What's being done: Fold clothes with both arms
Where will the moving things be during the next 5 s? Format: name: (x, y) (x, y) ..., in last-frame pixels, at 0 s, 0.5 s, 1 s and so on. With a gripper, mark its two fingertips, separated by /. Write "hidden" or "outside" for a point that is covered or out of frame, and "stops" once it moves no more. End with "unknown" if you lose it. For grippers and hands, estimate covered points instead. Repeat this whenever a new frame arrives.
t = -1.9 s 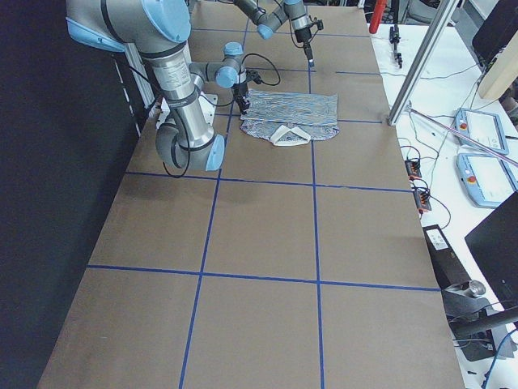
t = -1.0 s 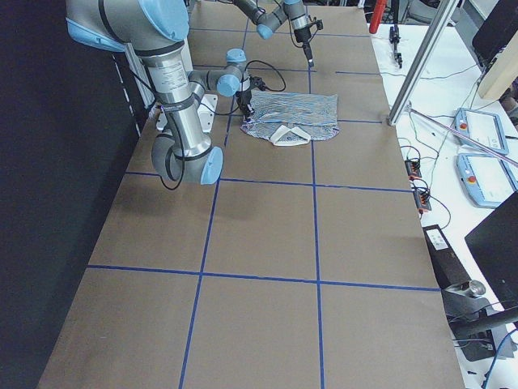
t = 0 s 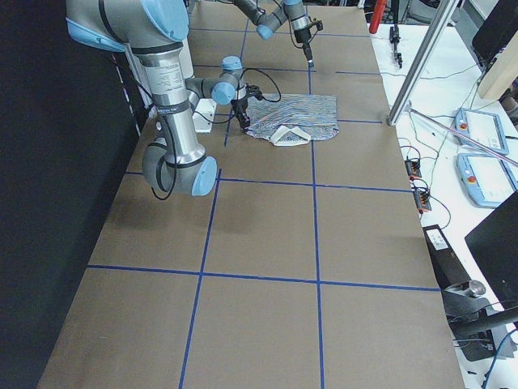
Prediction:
robot's left gripper: (311, 67)/(312, 69) (312, 67)/(312, 68) (305, 60)/(306, 62) (303, 58)/(304, 60) (303, 58)/(304, 60) (303, 58)/(304, 60) (303, 59)/(304, 60) (304, 59)/(304, 60) (304, 59)/(304, 60) (299, 52)/(299, 53) (297, 49)/(297, 50)
robot's right gripper: (244, 129)/(246, 132) (258, 117)/(265, 127) (280, 110)/(287, 120) (286, 113)/(291, 121) (286, 117)/(290, 123) (288, 120)/(288, 120) (292, 121)/(292, 121) (287, 132)/(288, 133) (292, 128)/(296, 135) (308, 112)/(314, 122) (317, 114)/(322, 123)

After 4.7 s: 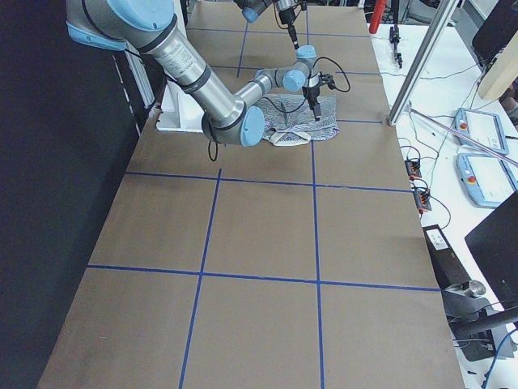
robot's right gripper: (313, 111)/(318, 121) (318, 117)/(323, 126) (323, 122)/(329, 131) (336, 142)/(344, 151) (339, 144)/(348, 154) (315, 124)/(319, 137) (277, 116)/(271, 129) (262, 123)/(253, 135) (256, 125)/(249, 134) (256, 126)/(249, 134) (252, 131)/(252, 131)

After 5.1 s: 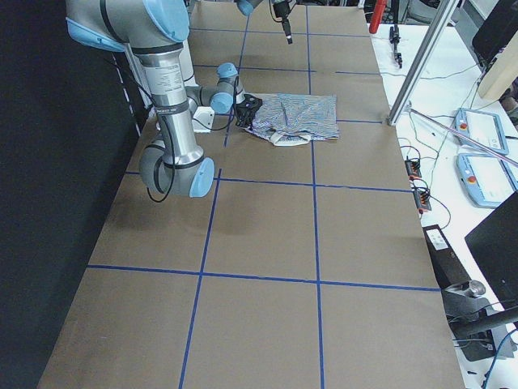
robot's left gripper: (291, 45)/(291, 46) (290, 48)/(291, 49) (273, 69)/(276, 70) (251, 88)/(255, 91) (245, 93)/(249, 97) (240, 96)/(244, 100) (241, 98)/(243, 101) (241, 99)/(241, 99) (236, 83)/(236, 83) (256, 70)/(256, 70) (280, 75)/(280, 75)
robot's right gripper: (252, 129)/(252, 130) (250, 124)/(250, 125) (245, 124)/(244, 124) (244, 124)/(243, 125) (244, 124)/(243, 124) (243, 124)/(243, 124) (244, 124)/(243, 124) (243, 125)/(243, 125) (238, 118)/(237, 118) (258, 107)/(258, 108) (292, 110)/(291, 111)

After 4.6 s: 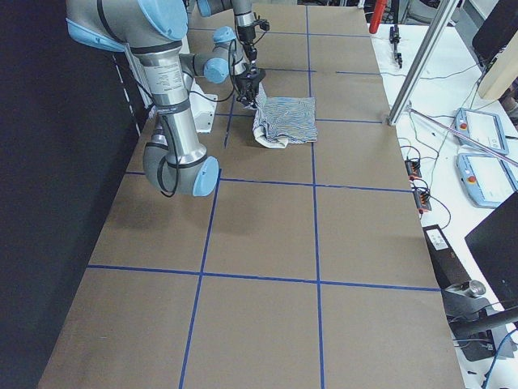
striped polo shirt: (282, 119) (286, 120) (291, 120) stops
robot's left gripper: (260, 70)/(260, 70) (282, 76)/(282, 76) (301, 87)/(302, 87) (318, 81)/(321, 85) (299, 92)/(299, 92) (286, 103)/(286, 103) (306, 106)/(306, 106) (331, 95)/(331, 95) (329, 77)/(329, 77) (326, 64)/(326, 64) (323, 60)/(323, 60)
robot's right gripper: (263, 107)/(263, 108) (295, 112)/(294, 112) (316, 124)/(315, 126) (337, 125)/(331, 135) (332, 122)/(325, 136) (329, 120)/(322, 135) (324, 125)/(316, 140) (322, 125)/(314, 140) (298, 109)/(291, 123) (286, 111)/(285, 113) (293, 112)/(293, 112)

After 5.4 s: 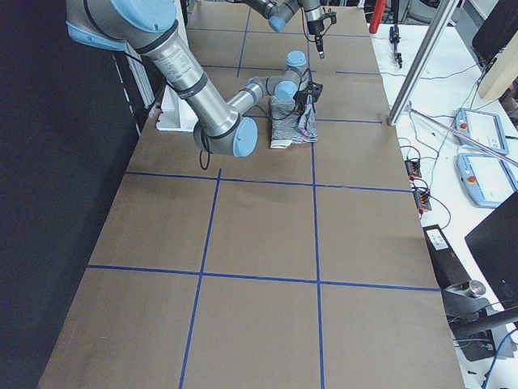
robot's left gripper: (323, 60)/(323, 60) (322, 59)/(322, 59) (320, 59)/(320, 59) (320, 60)/(320, 60) (320, 60)/(320, 60) (320, 60)/(320, 60) (320, 62)/(320, 62) (316, 77)/(316, 77) (303, 96)/(303, 96) (303, 106)/(303, 106) (316, 106)/(316, 106)
robot's right gripper: (303, 115)/(303, 115) (333, 125)/(333, 125) (335, 121)/(335, 121) (303, 115)/(303, 115) (298, 126)/(298, 126) (316, 134)/(316, 134) (330, 139)/(330, 139) (343, 154)/(343, 154) (346, 173)/(346, 173) (341, 180)/(341, 180) (337, 183)/(337, 183)

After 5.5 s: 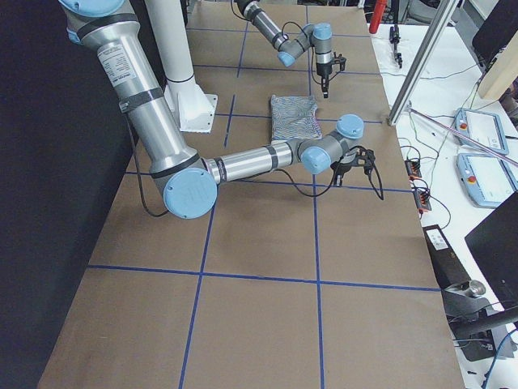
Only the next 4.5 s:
robot's left gripper: (334, 90)/(334, 90) (335, 60)/(335, 60) (327, 20)/(326, 20) outside outside outside outside outside outside/(289, 0) outside
robot's right gripper: (335, 184)/(335, 184) (339, 200)/(339, 201) (331, 232)/(331, 242) (310, 240)/(311, 267) (299, 249)/(303, 277) (301, 248)/(304, 276) (303, 248)/(306, 276) (300, 247)/(303, 275) stops

